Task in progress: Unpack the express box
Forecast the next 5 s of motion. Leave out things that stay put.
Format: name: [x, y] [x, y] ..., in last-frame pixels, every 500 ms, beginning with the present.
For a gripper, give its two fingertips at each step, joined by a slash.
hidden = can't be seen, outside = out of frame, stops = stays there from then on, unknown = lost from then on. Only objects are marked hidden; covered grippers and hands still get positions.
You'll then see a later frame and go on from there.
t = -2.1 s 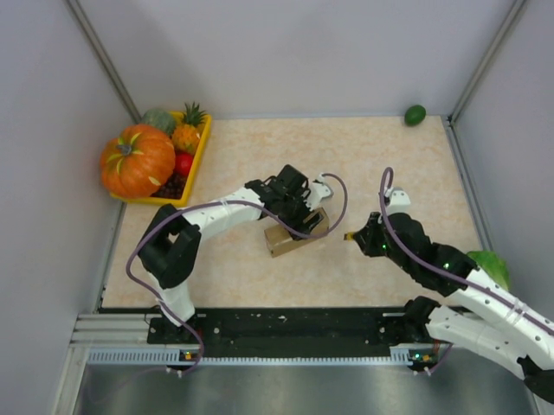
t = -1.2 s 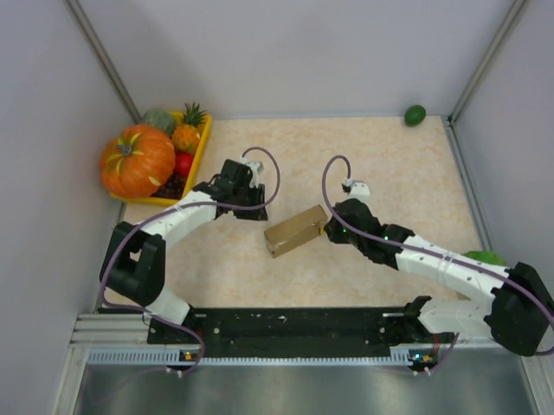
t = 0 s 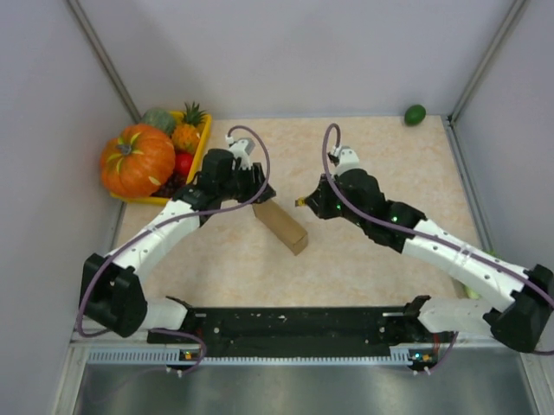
yellow utility knife: [313, 201] hidden hidden hidden [340, 237] [343, 234] [341, 226] [336, 217] [335, 208] [332, 208] [330, 209]
robot's left gripper: [264, 193]/[275, 194] [286, 190]/[295, 190] [282, 208]/[290, 208] [277, 214]/[288, 215] [290, 214]/[299, 231] [285, 218]/[293, 243] [283, 214]/[290, 231] stops
robot's right gripper: [308, 200]/[309, 200] [290, 248]/[291, 247] [308, 240]/[310, 240] [324, 235]/[325, 235] [335, 235]/[336, 235] [338, 237]/[339, 237] [338, 223]/[339, 223] [332, 216]/[333, 216] [326, 204]/[327, 204] stops

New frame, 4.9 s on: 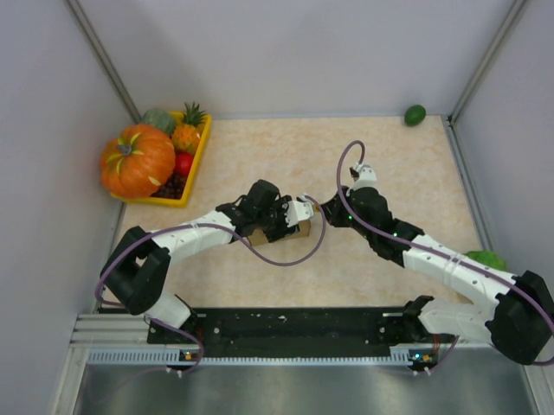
yellow utility knife: [330, 208] [329, 209] [328, 209] [332, 212] [334, 215] [344, 218] [355, 221] [359, 223] [359, 226] [359, 232] [359, 233]
robot's left gripper: [284, 218]/[288, 234] [284, 218]/[288, 234] [283, 219]/[288, 234] [284, 219]/[289, 234] [285, 219]/[290, 234] [286, 219]/[291, 234] [282, 212]/[293, 237] [278, 181]/[297, 204] [253, 170]/[280, 185] [240, 169]/[269, 176] [270, 231]/[270, 231]
robot's right gripper: [323, 206]/[324, 206] [322, 207]/[323, 207] [320, 208]/[321, 208] [322, 211]/[323, 211] [324, 215]/[325, 215] [331, 222]/[333, 222] [348, 224]/[350, 224] [355, 216]/[356, 217] [352, 218]/[367, 225] [364, 206]/[390, 216] [312, 190]/[315, 190]

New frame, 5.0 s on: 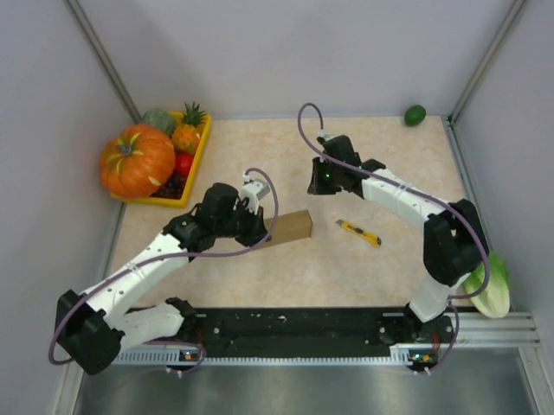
brown cardboard box: [280, 230] [280, 230] [293, 224] [297, 221] [294, 219] [290, 214] [295, 218] [296, 221] [295, 223] stops
robot's left gripper: [271, 238]/[271, 238] [272, 255]/[272, 255] [284, 226]/[284, 226] [282, 212]/[288, 212] [286, 209]/[298, 214] [275, 209]/[285, 209] [280, 223]/[288, 219] [273, 227]/[283, 223] [276, 225]/[281, 224] [275, 224]/[278, 223] [273, 223]/[274, 222]
robot's right gripper: [309, 191]/[312, 191] [297, 204]/[297, 204] [308, 237]/[308, 237] [310, 227]/[311, 227] [302, 219]/[321, 219] [300, 212]/[325, 212] [302, 212]/[327, 213] [300, 215]/[323, 215] [302, 218]/[317, 218] [304, 218]/[310, 218] [305, 218]/[309, 218]

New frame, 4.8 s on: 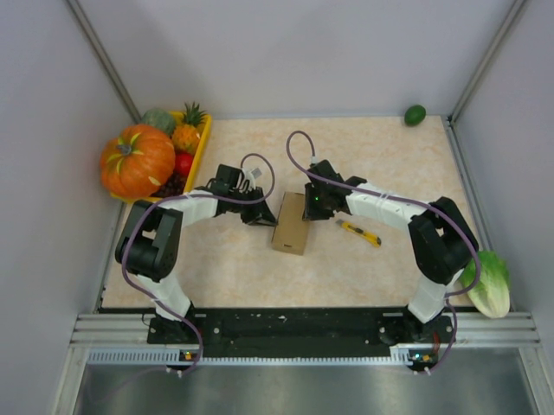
brown cardboard box: [292, 224] [292, 224] [290, 224] [289, 223] [288, 223] [284, 215] [281, 215] [280, 214] [280, 212] [280, 209] [280, 214]
robot's left gripper: [274, 224]/[276, 223] [271, 223]/[273, 222] [269, 223]/[270, 222] [265, 227]/[269, 224] [272, 228]/[272, 228] [267, 218]/[267, 218] [263, 216]/[263, 216] [263, 215]/[263, 215] [261, 210]/[261, 210] stops
robot's right gripper: [305, 218]/[309, 218] [305, 218]/[309, 219] [306, 218]/[309, 218] [306, 218]/[309, 218] [306, 218]/[309, 218] [305, 212]/[316, 213] [285, 210]/[306, 207] [283, 216]/[305, 213] [293, 220]/[307, 219] [309, 223]/[325, 222] [289, 217]/[303, 215]

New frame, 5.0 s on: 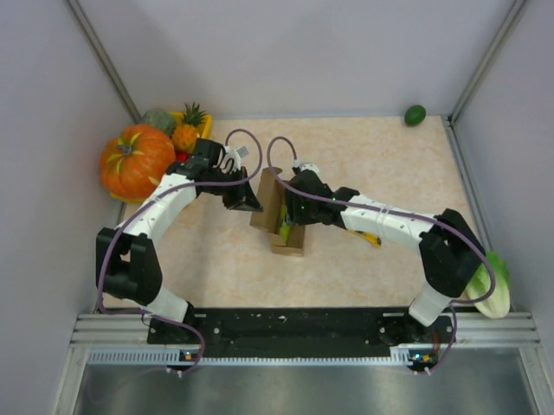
brown cardboard box: [280, 214] [279, 215] [278, 216] [278, 215] [277, 214] [277, 213] [273, 208] [269, 208] [274, 208] stops
lime green tube: [287, 224] [288, 225] [289, 227] [290, 226] [291, 223] [292, 213] [310, 204] [318, 214] [318, 222] stops
robot's left gripper: [262, 209]/[262, 209] [256, 214]/[256, 214] [253, 214]/[253, 214] [252, 213]/[252, 213] [251, 213]/[251, 213] [251, 212]/[251, 212] [246, 205]/[246, 205] [244, 203]/[247, 202] [235, 199]/[255, 191] [220, 190]/[242, 188] [185, 204]/[214, 203]
robot's right gripper: [287, 219]/[300, 217] [282, 225]/[294, 224] [284, 229]/[298, 226] [283, 229]/[294, 226] [286, 227]/[292, 226] [285, 209]/[290, 208] [314, 200]/[318, 200] [316, 215]/[322, 215] [311, 221]/[331, 221] [333, 192]/[366, 195] [390, 197]/[424, 204]

